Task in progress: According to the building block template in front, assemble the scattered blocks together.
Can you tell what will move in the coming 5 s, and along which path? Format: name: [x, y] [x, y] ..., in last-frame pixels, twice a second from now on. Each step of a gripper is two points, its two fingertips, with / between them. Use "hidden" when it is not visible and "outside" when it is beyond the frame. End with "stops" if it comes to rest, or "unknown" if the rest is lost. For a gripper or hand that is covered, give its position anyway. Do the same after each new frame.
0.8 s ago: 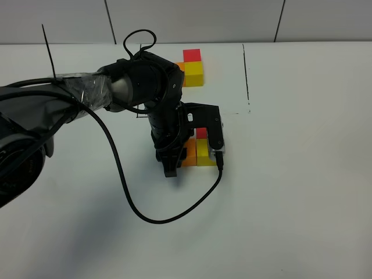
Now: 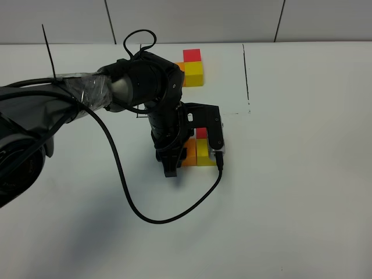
black robot gripper: [177, 163]/[177, 153] [177, 163]/[177, 153] [171, 161]/[171, 151] [153, 145]/[153, 136] [76, 84]/[76, 76] [13, 48]/[13, 40] outside outside outside outside outside

